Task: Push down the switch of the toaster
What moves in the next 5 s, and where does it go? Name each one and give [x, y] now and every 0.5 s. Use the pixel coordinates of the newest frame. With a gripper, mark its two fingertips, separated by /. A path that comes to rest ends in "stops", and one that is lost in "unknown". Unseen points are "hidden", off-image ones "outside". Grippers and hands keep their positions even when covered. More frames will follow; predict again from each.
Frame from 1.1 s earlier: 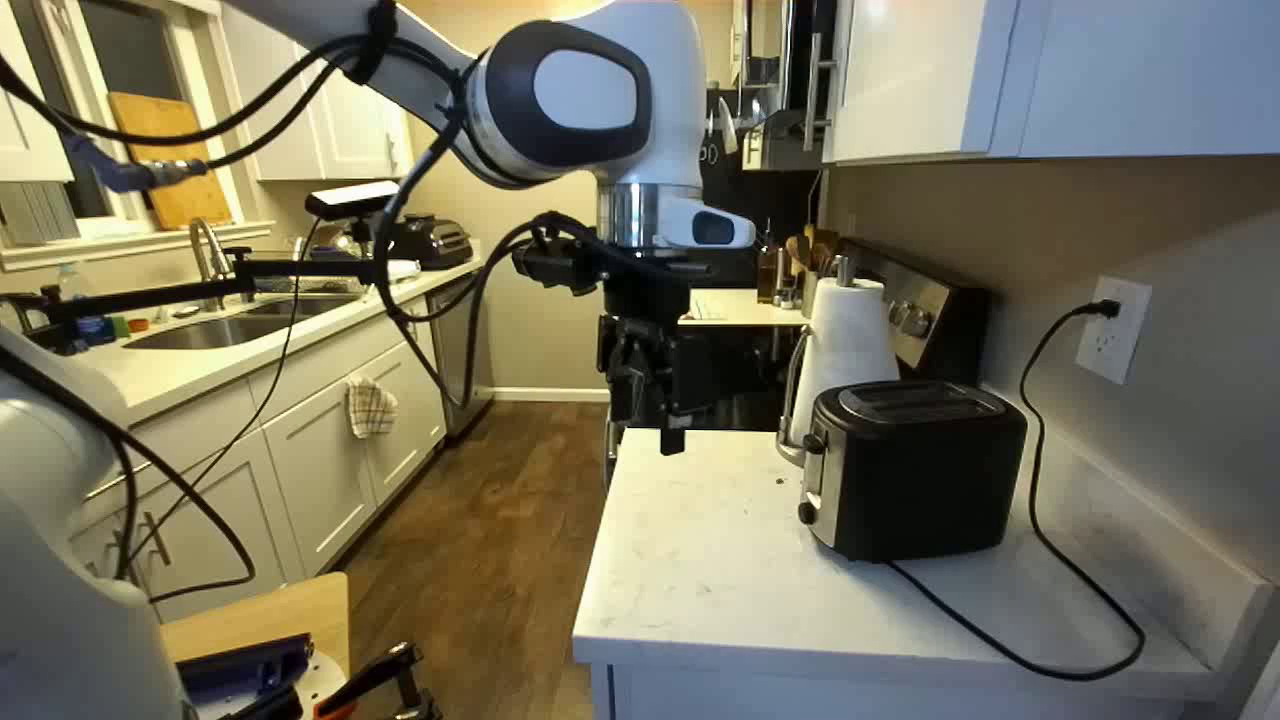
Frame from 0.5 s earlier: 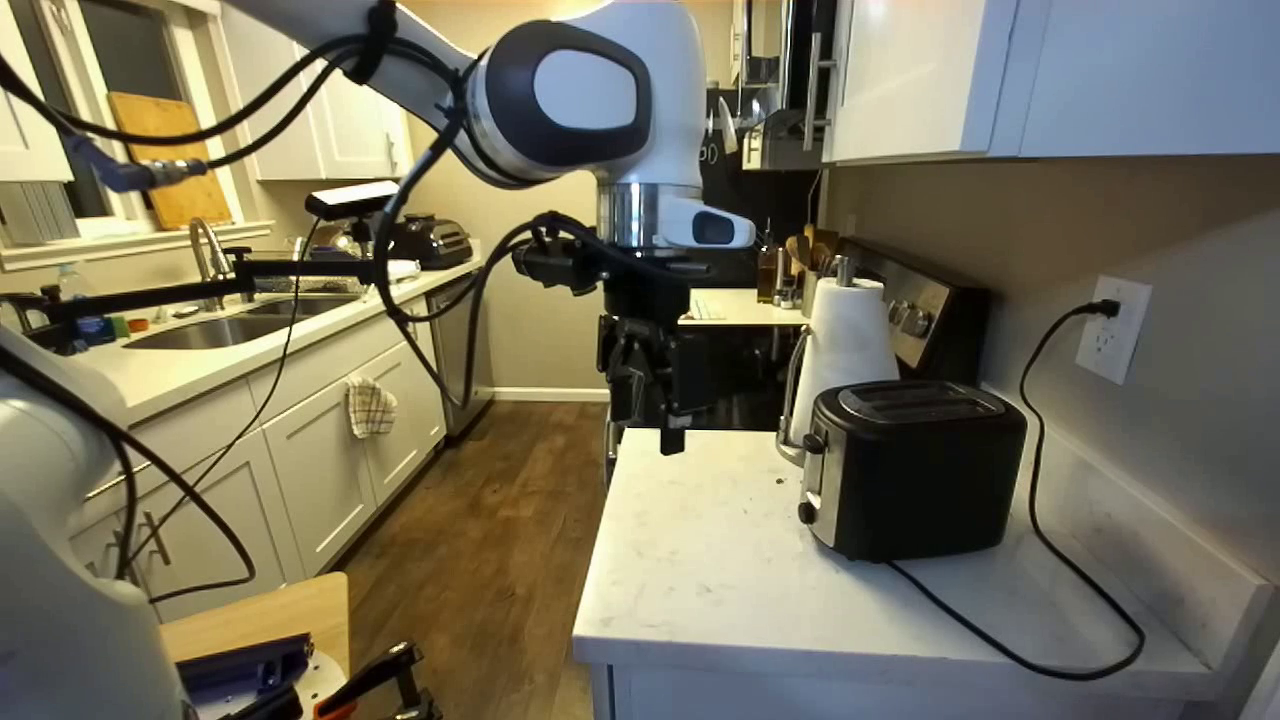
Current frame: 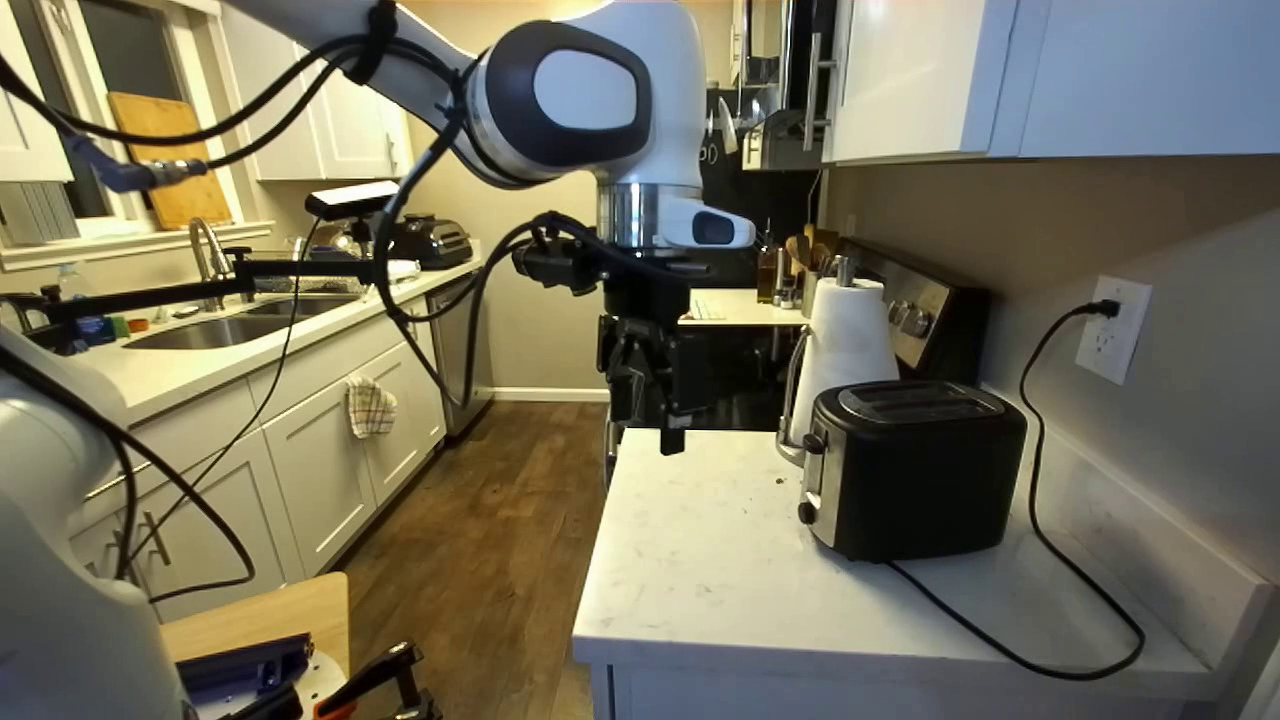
gripper: [671, 452]/[625, 423] [719, 417]/[664, 398] [797, 357]/[751, 355] [777, 348]/[765, 348] [775, 345]/[774, 345] [775, 347]/[775, 347] [775, 347]/[775, 347] [775, 347]/[775, 347] [775, 347]/[774, 347] [768, 394]/[767, 393] [775, 420]/[774, 420]

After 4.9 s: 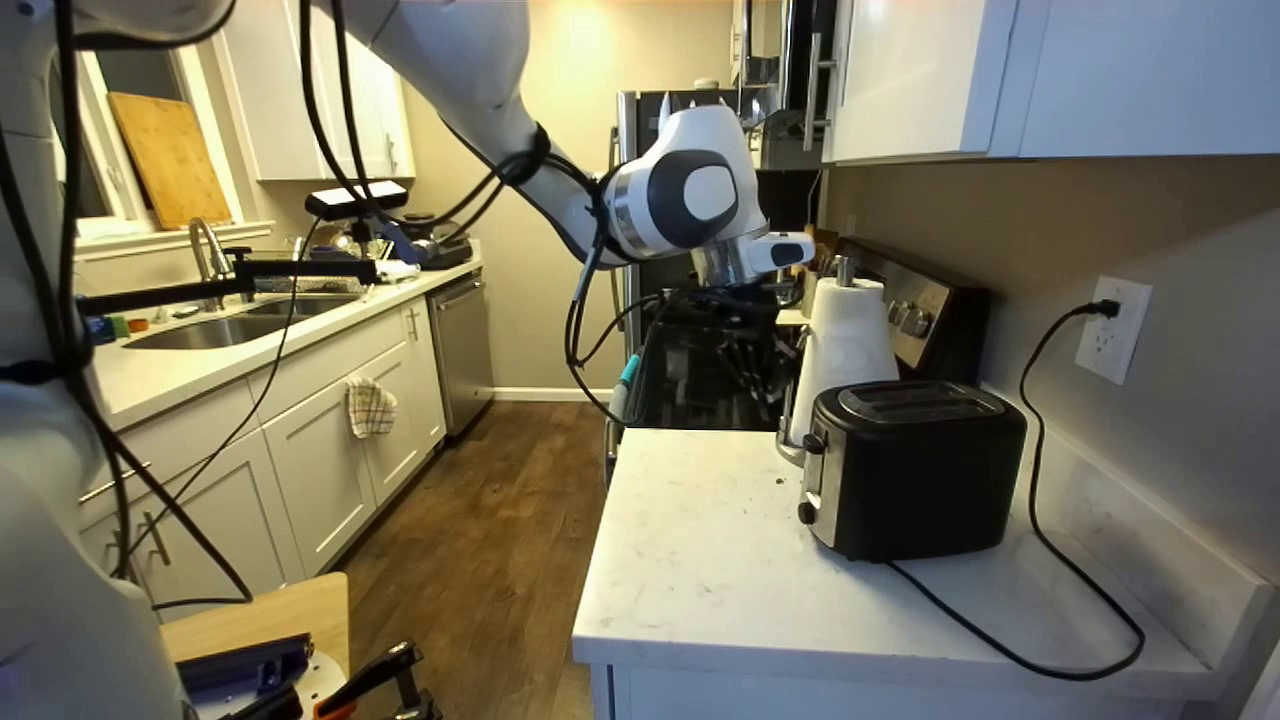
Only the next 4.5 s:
black toaster lever switch: [812, 444] [812, 444] [812, 447] [812, 455] [811, 467] [810, 478] [804, 491] [804, 494] [811, 489] [812, 488]
gripper: [774, 417]/[774, 417] [787, 432]/[787, 432] [802, 446]/[801, 445] [807, 448]/[807, 448] [808, 456]/[807, 456] [807, 471]/[807, 471] [797, 485]/[796, 485] [791, 486]/[790, 485] [778, 496]/[778, 496] [740, 474]/[740, 473]

